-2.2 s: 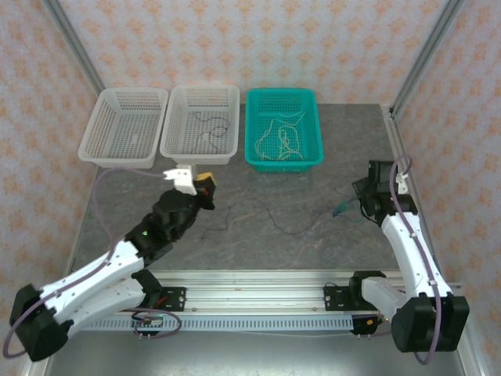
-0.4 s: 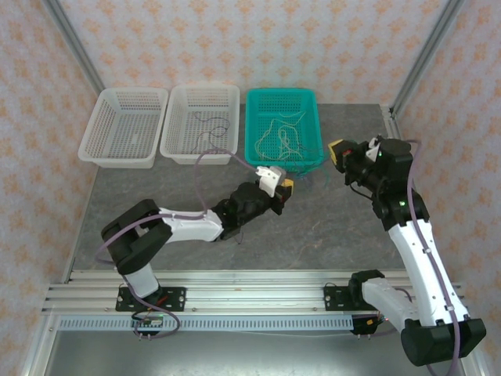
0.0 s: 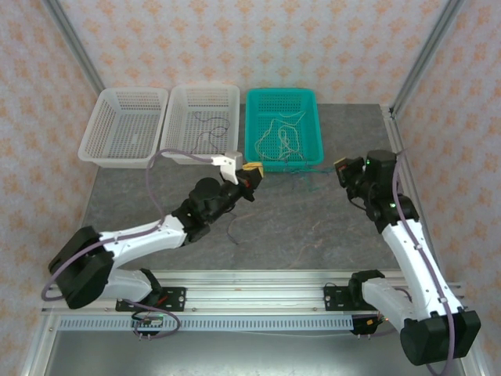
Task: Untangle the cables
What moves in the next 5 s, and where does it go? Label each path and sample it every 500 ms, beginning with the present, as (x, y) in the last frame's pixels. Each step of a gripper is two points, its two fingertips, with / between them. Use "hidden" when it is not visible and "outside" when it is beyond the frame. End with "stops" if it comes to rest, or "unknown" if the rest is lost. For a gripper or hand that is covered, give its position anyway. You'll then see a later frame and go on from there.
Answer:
thin purple cable: (252, 197) (242, 210) (235, 212) (230, 218) (224, 221) (223, 223) (220, 222) (218, 219) (222, 218) (222, 220) (220, 222)
thin purple cable: (301, 172) (287, 189) (272, 194) (265, 194) (250, 201) (242, 206) (239, 204) (249, 202) (266, 195) (262, 203) (254, 213)
thin green cable: (310, 175) (293, 194) (285, 196) (277, 197) (252, 205) (240, 212) (236, 208) (247, 206) (265, 199) (263, 207) (256, 218)
thin green cable: (311, 176) (294, 195) (287, 197) (278, 198) (253, 206) (241, 214) (238, 210) (248, 207) (267, 202) (266, 209) (258, 219)
robot's left gripper: (260, 164)/(260, 164) (245, 183)/(246, 183) (227, 183)/(227, 183) (243, 185)/(243, 185) (228, 187)/(228, 187) (228, 190)/(228, 190) (215, 185)/(215, 185) (203, 193)/(203, 193) (213, 190)/(214, 190) (213, 194)/(213, 194) (218, 196)/(218, 196)
robot's right gripper: (339, 164)/(339, 165) (329, 189)/(329, 189) (339, 196)/(339, 196) (335, 183)/(347, 195) (265, 213)/(275, 193) (247, 206)/(250, 192) (247, 201)/(247, 200) (264, 199)/(264, 198) (287, 184)/(287, 184) (284, 199)/(286, 197) (269, 196)/(281, 185)

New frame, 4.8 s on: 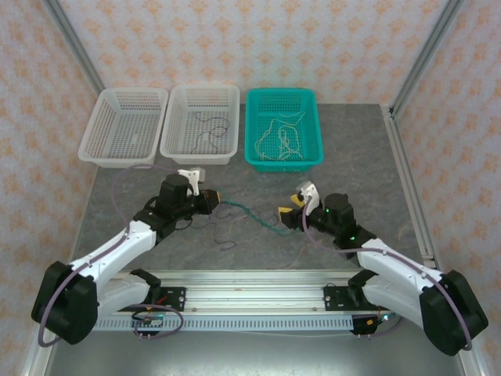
thin purple cable: (222, 222) (218, 222) (217, 223) (212, 222) (220, 214) (230, 202) (210, 142) (198, 104) (199, 101) (203, 116) (206, 133)
thin purple cable: (254, 214) (254, 211) (250, 209) (244, 198) (271, 187) (333, 193) (332, 190) (332, 191) (335, 198) (337, 199) (335, 187)
thin green cable: (255, 219) (256, 218) (254, 218) (240, 205) (260, 187) (328, 186) (321, 191) (318, 196) (321, 200) (319, 201) (315, 196)
thin green cable: (258, 219) (258, 219) (256, 219) (241, 207) (260, 190) (331, 186) (321, 193) (317, 198) (320, 201) (318, 202) (312, 199)
robot's left gripper: (218, 195)/(218, 195) (217, 192)/(217, 192) (216, 190)/(216, 190) (196, 192)/(196, 191) (171, 196)/(171, 195) (164, 198)/(165, 197) (187, 103)/(188, 102) (178, 10)/(178, 10) outside (198, 82)/(205, 80) (184, 78)/(214, 71)
robot's right gripper: (280, 209)/(291, 198) (236, 192)/(247, 188) (224, 190)/(238, 187) (250, 181)/(250, 181) (337, 172)/(337, 172) (394, 176)/(394, 176) (379, 179)/(379, 179) (384, 199)/(384, 199) (388, 205)/(388, 205) (385, 198)/(385, 198) (369, 174)/(370, 175)

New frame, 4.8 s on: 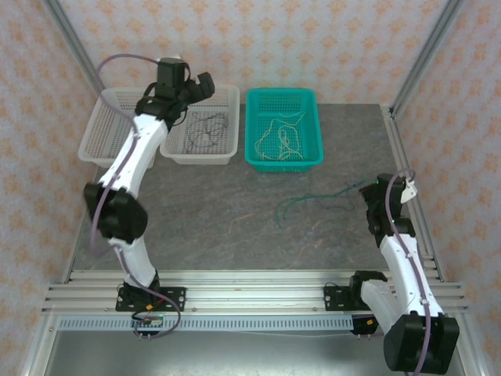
thin purple cable: (337, 197) (332, 172) (317, 177) (301, 183) (281, 168) (260, 154) (225, 148) (197, 162) (192, 197) (189, 185) (190, 182)
thin green cable: (317, 199) (311, 190) (305, 197) (300, 204) (291, 184) (282, 164) (290, 156) (297, 165) (286, 186) (265, 201) (270, 200)
thin green cable: (315, 201) (308, 196) (305, 202) (301, 209) (293, 188) (285, 166) (294, 157) (304, 165) (297, 186) (281, 201) (292, 200)
robot's left gripper: (178, 91)/(205, 81) (233, 124)/(259, 131) (282, 171)/(299, 184) (264, 166)/(280, 187) (269, 175)/(276, 191) (239, 159)/(240, 159) (184, 143)/(184, 143) (134, 152)/(134, 152) (149, 151)/(149, 151) (184, 154)/(184, 154) (187, 153)/(187, 153)
robot's right gripper: (377, 190)/(377, 190) (362, 163)/(363, 163) (343, 157)/(343, 157) (323, 161)/(323, 161) (312, 165)/(312, 165) (324, 156)/(325, 156) (348, 157)/(348, 157) (397, 182)/(397, 182) (386, 189)/(386, 190) (321, 151)/(338, 157) (234, 212)/(244, 193)

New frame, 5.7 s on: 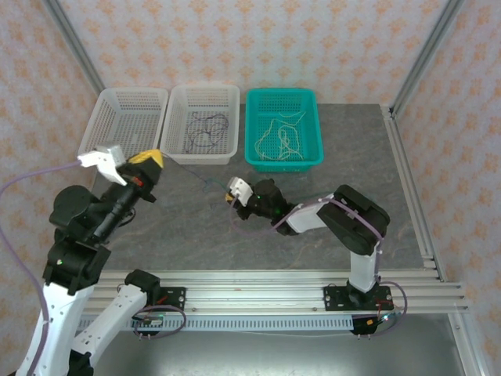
thin purple cable: (193, 177) (192, 168) (193, 128) (201, 112) (209, 114) (214, 129) (216, 136) (215, 135) (212, 134) (209, 134) (207, 134)
thin green cable: (278, 198) (307, 197) (319, 197) (319, 198) (315, 198) (309, 198) (305, 198) (305, 197) (307, 200) (309, 202) (305, 201)
thin green cable: (308, 200) (349, 208) (364, 214) (361, 214) (352, 213) (341, 212) (336, 211) (335, 211) (339, 214) (342, 216) (336, 215)
robot's left gripper: (158, 150)/(158, 150) (120, 151)/(120, 151) (125, 75)/(125, 75) (142, 21)/(142, 21) (175, 55)/(175, 55) (171, 98)/(196, 91) (224, 141)/(244, 156) (242, 145)/(259, 161) (247, 132)/(248, 132) (191, 102)/(207, 99) (192, 113)/(214, 104)
robot's right gripper: (227, 196)/(228, 195) (277, 190)/(278, 189) (290, 186)/(291, 186) (293, 187)/(293, 187) (279, 176)/(279, 176) (269, 179)/(269, 179) (264, 176)/(265, 176) (262, 174)/(262, 174) (264, 174)/(264, 174) (273, 186)/(273, 186) (264, 176)/(264, 176)

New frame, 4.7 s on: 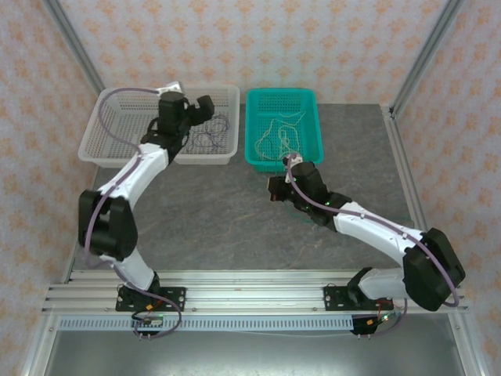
thin green cable: (309, 203) (301, 199) (262, 161) (222, 124) (182, 86) (162, 100) (114, 93) (111, 115) (109, 119) stops
thin green cable: (343, 217) (332, 213) (301, 209) (270, 205) (239, 201) (223, 203) (225, 203) (227, 201) stops
robot's left gripper: (180, 109)/(206, 100) (225, 147)/(246, 141) (257, 157)/(259, 156) (228, 143)/(229, 143) (154, 68)/(155, 68) (133, 80)/(133, 80) (92, 75)/(92, 75) (102, 112)/(112, 95) (142, 152)/(154, 137) (154, 199)/(167, 185) (157, 206)/(167, 197)
robot's right gripper: (270, 181)/(271, 181) (258, 176)/(259, 176) (254, 177)/(254, 176) (268, 190)/(272, 188) (278, 200)/(291, 196) (254, 187)/(271, 177) (264, 192)/(281, 180) (271, 194)/(289, 183) (271, 195)/(289, 188) stops

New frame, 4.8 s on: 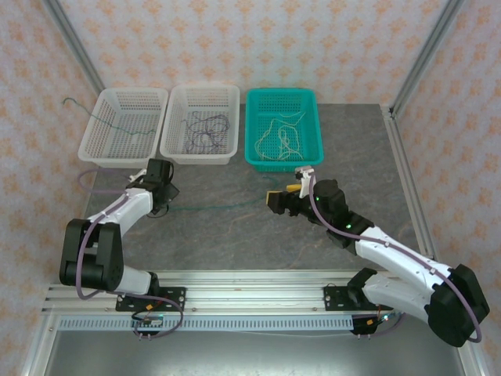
thin green cable: (227, 201) (229, 199) (216, 189) (198, 168) (172, 133) (150, 106) (140, 110) (132, 134) (121, 147) (120, 149) (118, 152)
robot's left gripper: (156, 203)/(168, 192) (164, 204)/(164, 204) (155, 187)/(155, 187) (125, 154)/(125, 154) (93, 109)/(93, 109) (69, 93)/(69, 93) (67, 123)/(67, 123) (45, 136)/(47, 132) (57, 116)/(72, 97) (121, 126)/(144, 127) (118, 140)/(140, 148)
robot's right gripper: (269, 193)/(287, 188) (269, 193)/(287, 188) (272, 189)/(291, 184) (277, 184)/(298, 179) (278, 184)/(299, 179) (282, 181)/(304, 176) (281, 179)/(303, 175) (278, 178)/(300, 174) (274, 178)/(296, 175) (270, 180)/(291, 175) (265, 171)/(287, 164)

